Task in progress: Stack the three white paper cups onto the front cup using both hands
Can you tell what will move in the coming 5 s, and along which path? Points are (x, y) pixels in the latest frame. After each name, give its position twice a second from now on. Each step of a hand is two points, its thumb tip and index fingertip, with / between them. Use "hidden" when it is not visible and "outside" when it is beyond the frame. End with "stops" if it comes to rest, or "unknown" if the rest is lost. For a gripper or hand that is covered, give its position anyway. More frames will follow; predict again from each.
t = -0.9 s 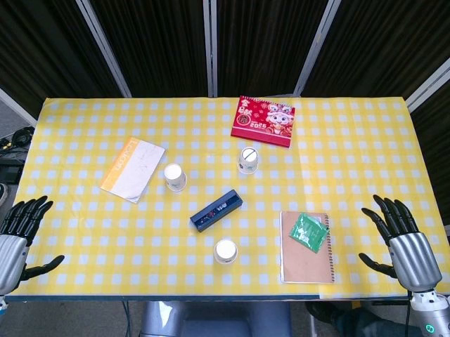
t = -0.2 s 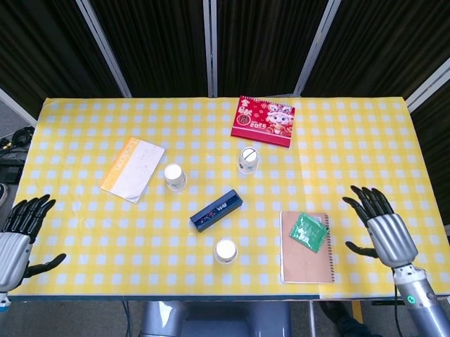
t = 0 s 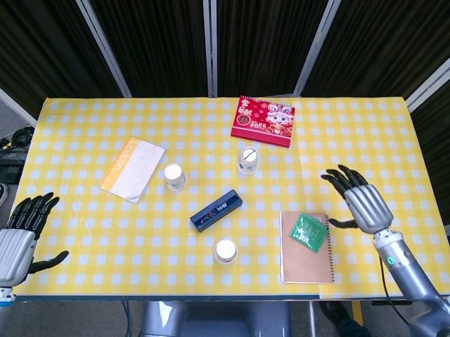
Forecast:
white paper cup with black line: (247, 161) (247, 161) (247, 161) (247, 163) (243, 167) (232, 190) (242, 231) (237, 243) (229, 248) (225, 250) (225, 251)
left robot hand: (68, 252)/(59, 198) (67, 243)/(58, 190) (65, 239)/(54, 186) (62, 237)/(51, 185) (62, 238)/(50, 185) (63, 243)/(52, 188) (66, 249)/(55, 193) (67, 251)/(58, 194) stops
right robot hand: (329, 220)/(321, 176) (281, 168)/(274, 133) (252, 164)/(248, 131) (244, 165)/(241, 144) (239, 169)/(236, 154) (230, 195)/(222, 178) (241, 242)/(229, 225) (236, 254)/(222, 239) (228, 258)/(215, 242) (225, 259)/(210, 243) (238, 262)/(209, 233)

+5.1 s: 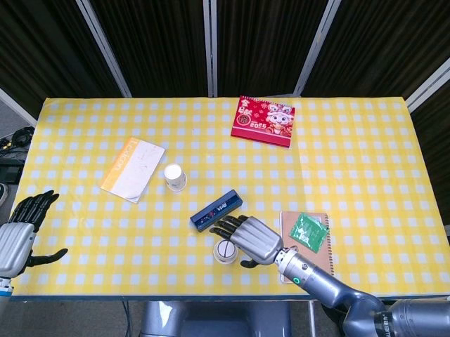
white paper cup: (175, 178) (175, 178) (175, 178) (175, 178) (175, 177) (172, 176) (177, 180) (199, 216) (217, 240) (224, 248) (226, 250)
left robot hand: (67, 250)/(59, 194) (82, 235)/(76, 180) (125, 206)/(131, 156) (162, 191)/(174, 151) (179, 183)/(190, 157) (176, 180)/(178, 167) (179, 186)/(182, 173) (197, 225)/(205, 213) (214, 251)/(227, 241) (223, 258)/(242, 247) (223, 255)/(259, 235)
right robot hand: (241, 263)/(210, 230) (287, 240)/(263, 205) (344, 237)/(343, 189) (348, 235)/(350, 186) (348, 233)/(353, 184) (349, 233)/(354, 183) (348, 233)/(354, 183) (350, 234)/(355, 184) (351, 233)/(357, 183) (353, 233)/(359, 182) (354, 232)/(361, 182)

